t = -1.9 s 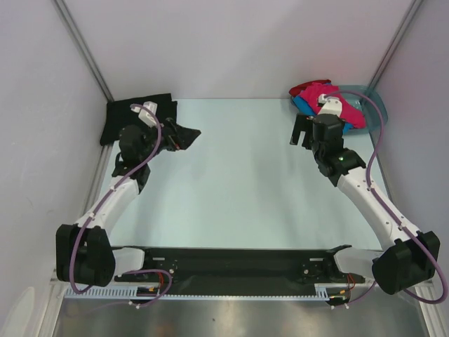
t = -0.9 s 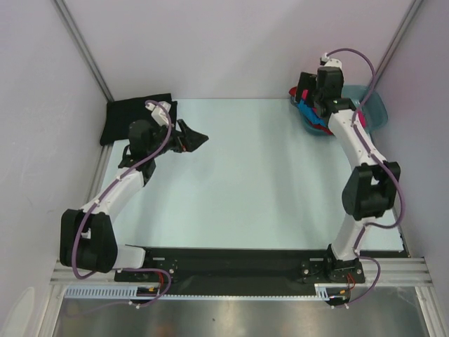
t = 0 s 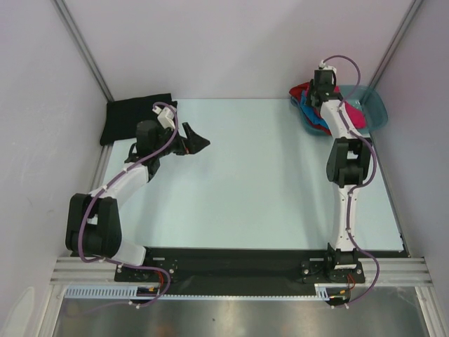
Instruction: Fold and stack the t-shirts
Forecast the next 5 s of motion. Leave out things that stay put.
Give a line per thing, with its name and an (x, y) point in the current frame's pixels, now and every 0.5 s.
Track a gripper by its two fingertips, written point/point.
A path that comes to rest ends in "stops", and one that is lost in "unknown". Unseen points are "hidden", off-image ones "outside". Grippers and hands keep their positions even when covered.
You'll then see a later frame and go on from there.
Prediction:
pink t-shirt: (334, 106) (334, 106) (334, 106) (331, 105) (314, 100) (299, 109) (276, 147) (248, 183) (257, 194) (265, 205) (269, 200)
robot's left gripper: (195, 142)/(209, 142) (195, 142)/(209, 141) (195, 141)/(209, 141) (195, 141)/(210, 141) (194, 142)/(209, 140) (191, 139)/(206, 139) (188, 145)/(203, 144) (176, 146)/(192, 146) (176, 148)/(193, 148) (196, 167)/(212, 167) (221, 200)/(236, 204)
robot's right gripper: (310, 102)/(317, 103) (311, 96)/(325, 99) (316, 96)/(327, 99) (319, 99)/(319, 99) (324, 82)/(324, 82) (318, 65)/(318, 65) (276, 100)/(276, 100) (261, 143)/(261, 143) (247, 155)/(247, 155) (280, 142)/(280, 142) (287, 139)/(287, 139)

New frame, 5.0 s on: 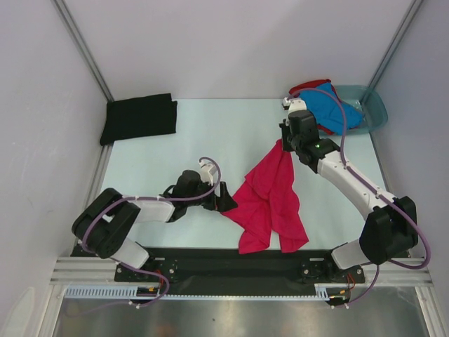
pink t-shirt: (269, 200) (269, 200) (270, 199) (270, 194) (260, 189) (243, 199) (245, 213) (240, 219) (239, 216) (242, 202) (240, 186)
robot's left gripper: (222, 200)/(237, 204) (226, 197)/(240, 201) (234, 204)/(234, 204) (228, 182)/(228, 182) (192, 177)/(192, 177) (153, 182)/(153, 182) (129, 200)/(129, 200) (139, 198)/(139, 198) (186, 182)/(186, 182) (189, 164)/(189, 164) (176, 141)/(183, 141)
robot's right gripper: (287, 139)/(287, 139) (288, 137)/(288, 137) (289, 136)/(289, 136) (298, 136)/(298, 136) (311, 152)/(311, 152) (320, 160)/(320, 160) (328, 182)/(328, 182) (310, 170)/(310, 170) (283, 162)/(283, 162) (276, 148)/(276, 148) (273, 140)/(275, 140)

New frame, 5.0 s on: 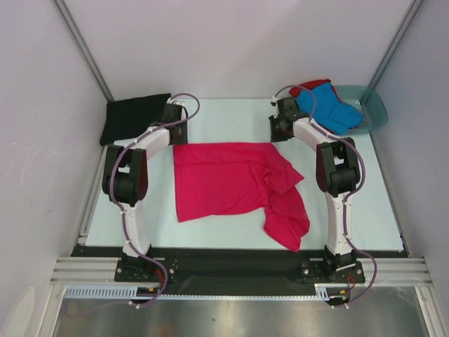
pink t-shirt: (240, 186) (240, 186) (240, 186) (240, 186) (239, 186) (230, 187) (221, 188) stops
robot's left gripper: (176, 141)/(183, 141) (171, 131)/(192, 131) (209, 183)/(226, 183) (200, 188)/(220, 188) (182, 192)/(204, 194) (164, 187)/(187, 189) (145, 187)/(167, 188) (175, 173)/(199, 171) (182, 174)/(205, 173) stops
robot's right gripper: (273, 140)/(275, 140) (285, 133)/(291, 132) (285, 158)/(292, 158) (282, 167)/(289, 166) (284, 177)/(294, 176) (279, 195)/(290, 194) (276, 203)/(287, 201) (266, 180)/(277, 182) (263, 177)/(272, 183) (263, 180)/(272, 186) (263, 184)/(272, 189)

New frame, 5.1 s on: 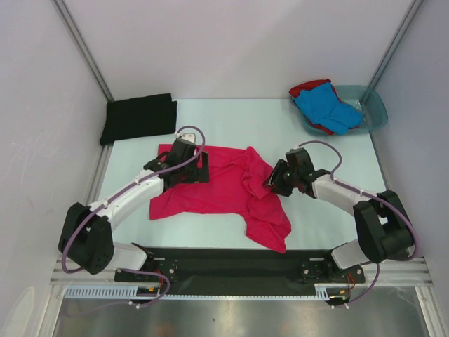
pink t-shirt: (221, 188) (223, 188) (225, 187) (229, 187) (234, 186) (234, 186) (234, 186) (236, 188) stops
robot's left gripper: (184, 176)/(207, 176) (185, 177)/(208, 177) (187, 179)/(210, 180) (189, 180)/(211, 181) (189, 180)/(212, 181) (189, 178)/(212, 179) (189, 178)/(212, 179) (189, 178)/(212, 180) (190, 176)/(212, 177) (203, 167)/(224, 169) (204, 168)/(226, 170)
robot's right gripper: (263, 185)/(271, 189) (270, 167)/(270, 167) (280, 148)/(280, 148) (302, 147)/(305, 147) (294, 151)/(315, 154) (288, 182)/(309, 185) (300, 185)/(301, 185) (311, 195)/(313, 195) (309, 167)/(328, 176) (295, 148)/(310, 157) (293, 144)/(302, 150)

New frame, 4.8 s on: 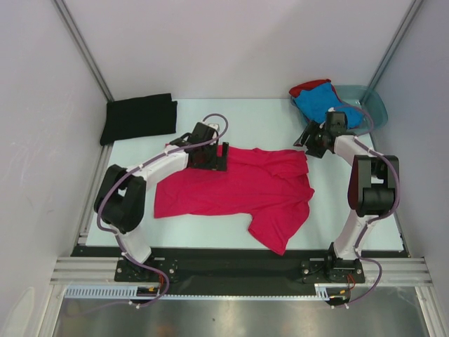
robot's left gripper: (204, 167)/(226, 169) (204, 170)/(225, 172) (204, 170)/(225, 172) (204, 170)/(225, 173) (204, 171)/(225, 173) (196, 169)/(218, 172) (195, 185)/(216, 188) stops
robot's right gripper: (295, 144)/(305, 152) (293, 146)/(304, 153) (295, 152)/(306, 158) (295, 153)/(295, 153) (296, 136)/(297, 136) (296, 142)/(317, 147) (292, 177)/(314, 181) (290, 205)/(310, 213) (289, 219)/(304, 229) (286, 219)/(290, 222) (292, 228)/(292, 228)

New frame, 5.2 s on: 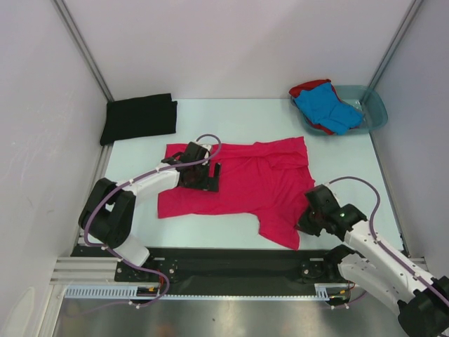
pink t-shirt: (241, 185) (245, 190) (245, 190) (245, 190) (244, 191) (237, 194) stops
robot's left gripper: (196, 187)/(217, 190) (193, 186)/(215, 189) (183, 184)/(206, 187) (175, 189)/(197, 193) (170, 198)/(192, 200) (161, 203)/(184, 206) (191, 157)/(213, 156) (204, 158)/(225, 156) stops
robot's right gripper: (296, 227)/(296, 227) (300, 239)/(301, 239) (301, 184)/(321, 194) (301, 170)/(320, 178) (296, 166)/(316, 174) (299, 162)/(319, 169) (296, 153)/(313, 161) (290, 139)/(305, 145) (289, 142)/(302, 147) (288, 148)/(299, 150) (295, 142)/(295, 142)

